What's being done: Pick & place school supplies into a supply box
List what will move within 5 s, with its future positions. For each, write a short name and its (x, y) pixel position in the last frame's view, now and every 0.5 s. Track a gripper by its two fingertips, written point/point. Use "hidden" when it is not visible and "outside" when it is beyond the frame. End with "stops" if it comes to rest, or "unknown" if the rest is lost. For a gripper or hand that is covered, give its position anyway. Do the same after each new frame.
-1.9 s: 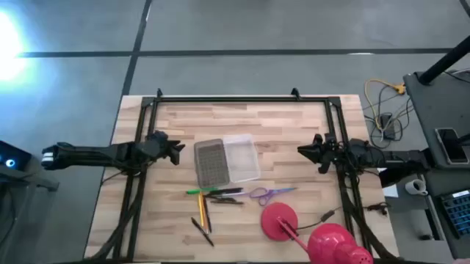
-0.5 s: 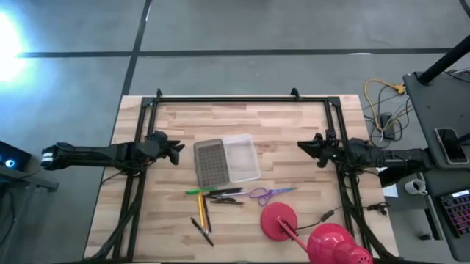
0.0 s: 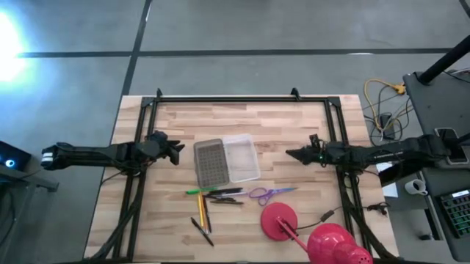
purple scissors: (269, 194) (269, 194) (269, 194) (269, 194) hidden hidden hidden (278, 186) (265, 177) (252, 168) (239, 159)
robot's left gripper: (180, 143)/(184, 146) (181, 143)/(185, 144) (181, 143)/(185, 144) (181, 143)/(185, 144) (181, 143)/(185, 144) (181, 144)/(185, 144) (181, 144)/(185, 145) (181, 144)/(185, 145) (181, 144)/(185, 145) (185, 144)/(189, 144) (190, 156)/(192, 157)
robot's right gripper: (285, 150)/(285, 150) (268, 156)/(269, 156) (279, 187)/(278, 179) (265, 196)/(263, 188) (260, 199)/(259, 194) (259, 199)/(258, 192) (260, 199)/(260, 195) (265, 185)/(266, 183) (250, 140)/(252, 139) (231, 146)/(232, 145) (230, 152)/(236, 148)

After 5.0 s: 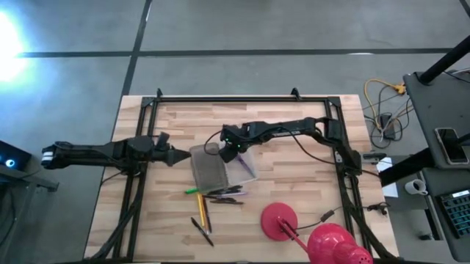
clear supply box with gray lid: (223, 164) (227, 159) (231, 154) (235, 148) stops
purple scissors: (239, 159) (243, 155) (246, 150) (248, 145) stops
green pen: (200, 189) (199, 188) (198, 186) (197, 184) (196, 183) (196, 183) (196, 183) (196, 183) (197, 183) (198, 183) (228, 150)
robot's left gripper: (190, 156)/(192, 157) (182, 167)/(185, 169) (183, 169)/(186, 171) (188, 170)/(191, 172) (184, 168)/(187, 172) (188, 174)/(192, 179) (193, 178)/(197, 182) (195, 178)/(200, 181) (193, 182)/(196, 184) (200, 182)/(200, 183) (230, 150)/(230, 149)
robot's right gripper: (230, 152)/(236, 148) (231, 150)/(237, 146) (235, 146)/(241, 142) (245, 129)/(252, 125) (244, 126)/(250, 119) (262, 142)/(269, 135) (270, 157)/(279, 152) (278, 156)/(286, 149) (290, 155)/(298, 149) (297, 154)/(306, 149) (289, 154)/(298, 150)

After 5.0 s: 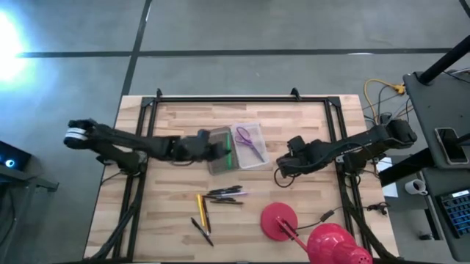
green pen: (228, 150) (258, 137) (257, 137) (258, 141) stops
black pen: (202, 232) (202, 232) (202, 232) (202, 232) (202, 232) (202, 232) (202, 232) (204, 234) (210, 232) (204, 213) (207, 204)
robot's left gripper: (230, 150)/(230, 149) (258, 137)/(258, 137) (253, 140)/(254, 140) (254, 139)/(258, 137) (238, 165)/(240, 170) (201, 200)/(201, 207) (196, 214)/(193, 221) (201, 220)/(197, 226) (200, 225)/(200, 226) (194, 208)/(194, 208) (209, 175)/(209, 175)
robot's right gripper: (289, 154)/(298, 150) (294, 149)/(303, 146) (296, 147)/(305, 145) (296, 146)/(305, 144) (285, 150)/(293, 144) (281, 156)/(288, 150) (276, 161)/(283, 155) (275, 162)/(282, 155) (278, 163)/(284, 156) (278, 159)/(284, 153) (284, 151)/(291, 148)

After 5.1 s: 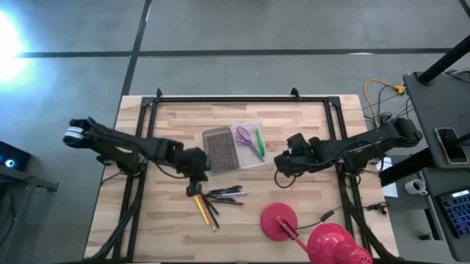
black pen: (208, 203) (208, 203) (208, 203) (206, 201) (216, 185) (234, 147) (246, 137) (255, 137) (256, 142) stops
robot's left gripper: (207, 179)/(207, 180) (205, 191)/(203, 197) (204, 192)/(200, 198) (201, 196)/(200, 198) (200, 195)/(200, 196) (233, 156)/(233, 156) (247, 148)/(247, 148) (253, 140)/(254, 139) (252, 142)/(255, 140) (230, 164)/(232, 169) (197, 195)/(196, 200)
robot's right gripper: (284, 152)/(291, 148) (284, 156)/(291, 152) (284, 157)/(290, 153) (284, 157)/(290, 153) (284, 156)/(291, 153) (284, 154)/(291, 153) (284, 151)/(292, 151) (286, 153)/(294, 153) (288, 152)/(296, 152) (277, 162)/(283, 156) (264, 175)/(268, 168)

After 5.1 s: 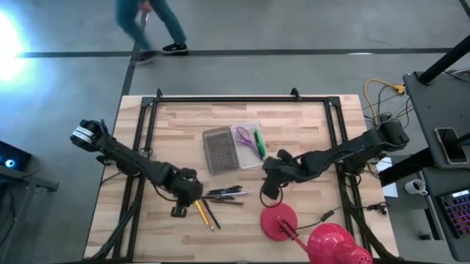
robot's right gripper: (262, 180)/(265, 172) (245, 195)/(245, 188) (233, 191)/(233, 186) (233, 191)/(233, 186) (231, 191)/(231, 187) (233, 191)/(233, 185) (237, 185)/(237, 185) (232, 189)/(232, 189) (248, 163)/(249, 163) (251, 148)/(251, 148) (262, 150)/(264, 149)

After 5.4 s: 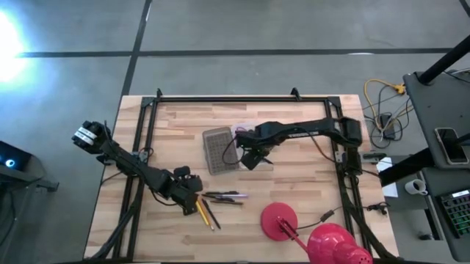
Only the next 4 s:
black pen: (259, 156) (259, 155) (259, 155) (249, 148) (245, 147) stops
robot's left gripper: (198, 190)/(199, 194) (198, 190)/(199, 194) (198, 190)/(199, 194) (197, 190)/(199, 194) (198, 190)/(199, 195) (194, 200)/(193, 206) (197, 204)/(195, 209) (200, 208)/(198, 213) (195, 210)/(194, 211)
robot's right gripper: (256, 158)/(261, 152) (259, 158)/(262, 154) (261, 161)/(263, 157) (249, 152)/(250, 152) (241, 149)/(247, 145) (243, 172)/(244, 163) (245, 181)/(246, 173) stops

